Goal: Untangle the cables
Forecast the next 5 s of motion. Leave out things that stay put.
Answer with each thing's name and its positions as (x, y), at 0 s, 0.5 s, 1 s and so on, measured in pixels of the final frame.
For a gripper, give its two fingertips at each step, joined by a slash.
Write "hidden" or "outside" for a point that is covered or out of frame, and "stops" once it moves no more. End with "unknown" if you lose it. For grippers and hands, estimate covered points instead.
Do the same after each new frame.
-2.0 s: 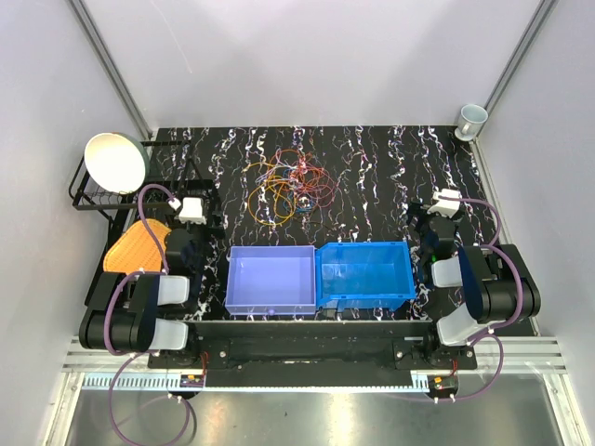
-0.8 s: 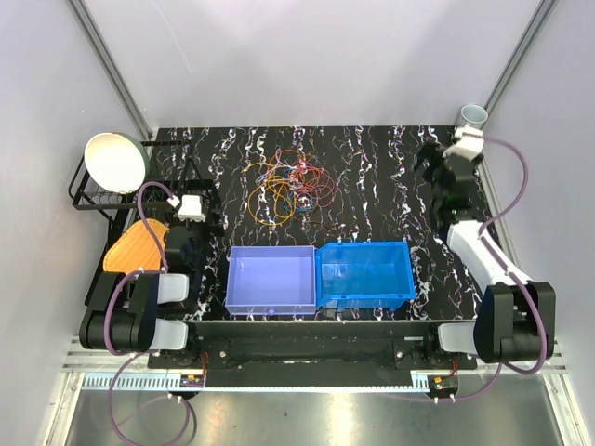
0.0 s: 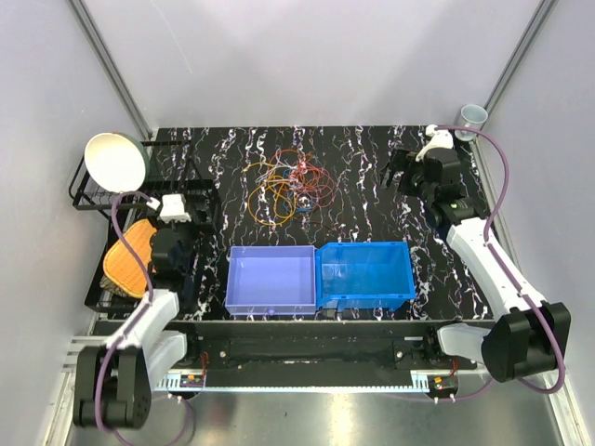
robot's left gripper: (174, 210)/(206, 207) (145, 235)/(173, 218) (111, 250)/(134, 227) (148, 162)/(180, 149) (238, 164)/(265, 164) (252, 180)/(273, 184) (245, 174)/(263, 178) (252, 176)/(267, 180) (252, 177)/(268, 181) (261, 173)/(263, 173) (264, 154)/(264, 154)
robot's right gripper: (382, 173)/(412, 177) (377, 175)/(406, 181) (364, 183)/(382, 190) (365, 183)/(385, 196) (358, 197)/(379, 209) (354, 206)/(376, 218) (353, 208)/(374, 220) stops

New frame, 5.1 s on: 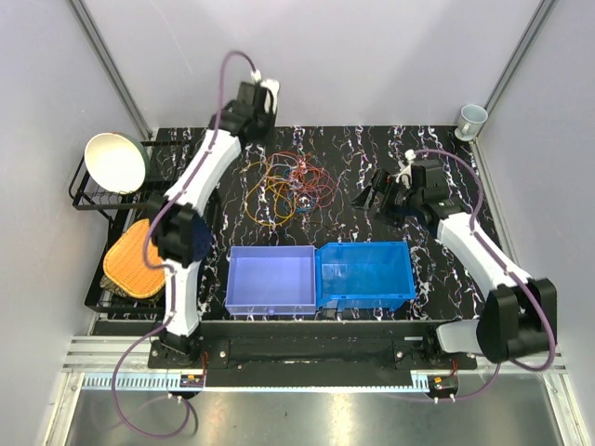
white cable: (281, 165) (268, 110) (299, 154) (321, 201) (305, 256) (300, 264) (300, 264) (300, 264) (299, 263) (289, 258) (276, 271)
yellow cable: (269, 196) (289, 206) stops
robot's left gripper: (267, 139)/(267, 139) (253, 57)/(253, 57) (312, 128)/(312, 128) (317, 176)/(317, 176) (310, 240)/(310, 240) (290, 247)/(303, 253) (256, 240)/(283, 247) (263, 259)/(284, 265) (279, 262)/(279, 262) (260, 241)/(260, 241) (248, 266)/(248, 266)
robot's right gripper: (351, 205)/(371, 217) (360, 181)/(378, 186) (358, 187)/(372, 186) (357, 186)/(371, 189) (357, 197)/(376, 207) (359, 203)/(378, 214) (359, 205)/(378, 216) (358, 209)/(378, 220) stops

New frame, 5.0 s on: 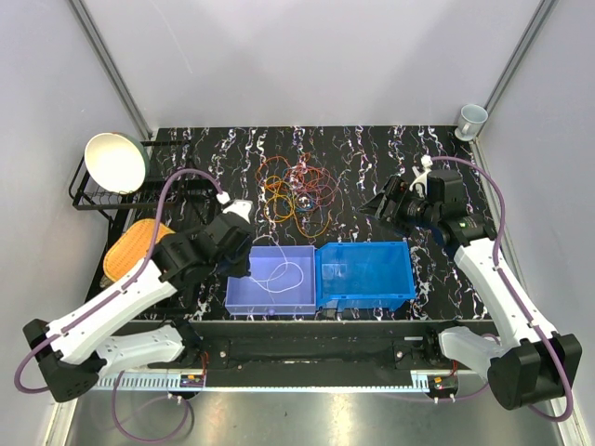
dark brown cable: (321, 204) (321, 204) (321, 204) (321, 204) (321, 204) (319, 199) (308, 171) (303, 200) (309, 168) (315, 177) (331, 197)
robot's left gripper: (248, 265)/(248, 265) (237, 247)/(272, 251) (257, 215)/(288, 217) (266, 202)/(284, 200) (278, 197)/(291, 195) (285, 195)/(285, 195) (293, 96)/(293, 96) (283, 174)/(283, 174) (291, 110)/(291, 110) (296, 112)/(296, 112) (314, 141)/(314, 141)
robot's right gripper: (358, 212)/(377, 223) (359, 214)/(378, 225) (358, 220)/(378, 230) (357, 225)/(377, 236) (358, 224)/(378, 236) (350, 222)/(371, 234) (355, 198)/(376, 207) (356, 196)/(377, 202) (349, 193)/(367, 197) (352, 173)/(368, 167) (353, 169)/(363, 153)

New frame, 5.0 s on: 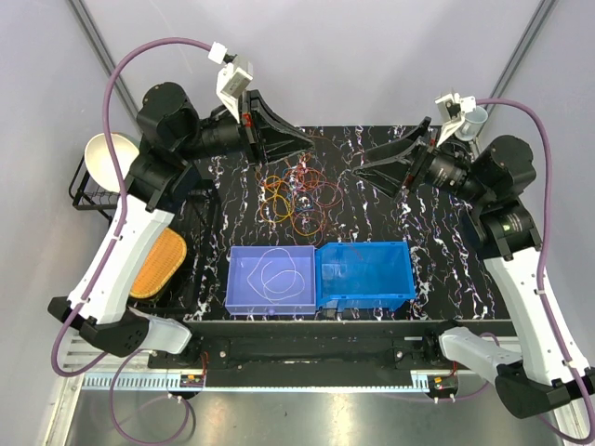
dark brown cable: (331, 197) (329, 193) (329, 190) (332, 201) (336, 226) (335, 214) (335, 214) (335, 212) (339, 211) (351, 213) (361, 224)
robot's left gripper: (313, 140)/(313, 140) (316, 143)/(316, 143) (318, 144)/(318, 144) (322, 184)/(322, 184) (336, 192)/(336, 192) (327, 166)/(327, 166) (325, 162)/(325, 162) (325, 161)/(325, 161) (323, 179)/(323, 179) (345, 198)/(352, 204) (318, 198)/(341, 215)
robot's right gripper: (354, 169)/(363, 153) (339, 168)/(345, 156) (335, 161)/(335, 161) (369, 112)/(369, 112) (369, 144)/(383, 128) (352, 188)/(370, 181) (339, 216)/(353, 211) (328, 214)/(329, 213) (346, 163)/(346, 163) (363, 148)/(363, 148) (392, 139)/(392, 139)

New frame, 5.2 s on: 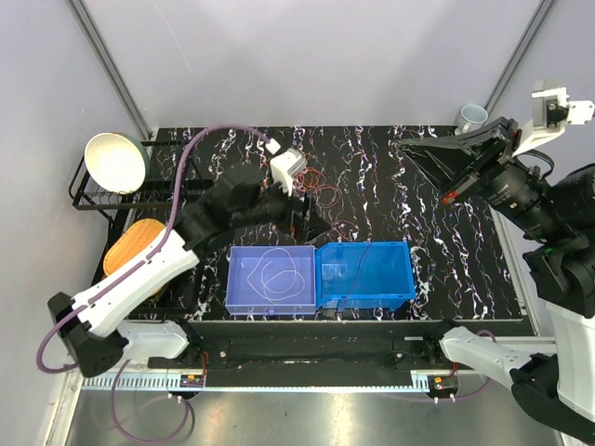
dark brown cable: (364, 228) (379, 218) (379, 221) (389, 197) (404, 155) (421, 110) (465, 117) (422, 149) (400, 168) (386, 188) (376, 217)
robot's left gripper: (307, 208)/(331, 226) (295, 233)/(320, 246) (311, 215)/(333, 236) (333, 216)/(350, 239) (367, 220)/(367, 220) (323, 184)/(323, 184) (276, 166)/(281, 166) (250, 158)/(279, 157) (217, 194)/(249, 193) (196, 238)/(228, 237) (195, 240)/(228, 239)
robot's right gripper: (398, 139)/(398, 139) (412, 140)/(412, 140) (413, 141)/(413, 141) (423, 122)/(423, 122) (422, 75)/(422, 75) (450, 60)/(450, 60) (494, 76)/(494, 76) (433, 109)/(433, 109) (402, 113)/(402, 113) (405, 127)/(405, 127) (395, 137)/(395, 137)

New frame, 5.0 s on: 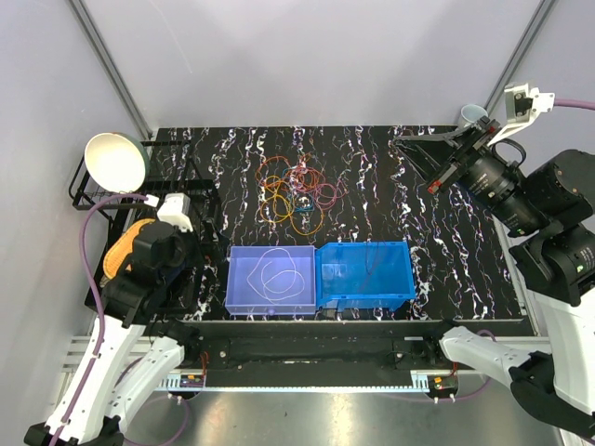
dark brown cable: (376, 218) (373, 231) (371, 253) (366, 265) (367, 272) (366, 275) (359, 275) (357, 275) (356, 274) stops
robot's left gripper: (195, 240)/(228, 239) (195, 241)/(228, 239) (196, 241)/(228, 240) (197, 241)/(229, 240) (197, 241)/(229, 240) (197, 241)/(229, 240) (197, 241)/(229, 240) (197, 241)/(230, 239) (197, 241)/(230, 239) (209, 244)/(241, 243) (263, 245)/(292, 251)
robot's right gripper: (395, 137)/(395, 137) (395, 161)/(395, 161) (375, 188)/(375, 188) (366, 223)/(366, 223) (373, 242)/(373, 242) (390, 262)/(390, 262) (376, 260)/(376, 260) (370, 263)/(374, 264) (374, 244)/(392, 251) (365, 250)/(381, 255) (347, 249)/(362, 255)

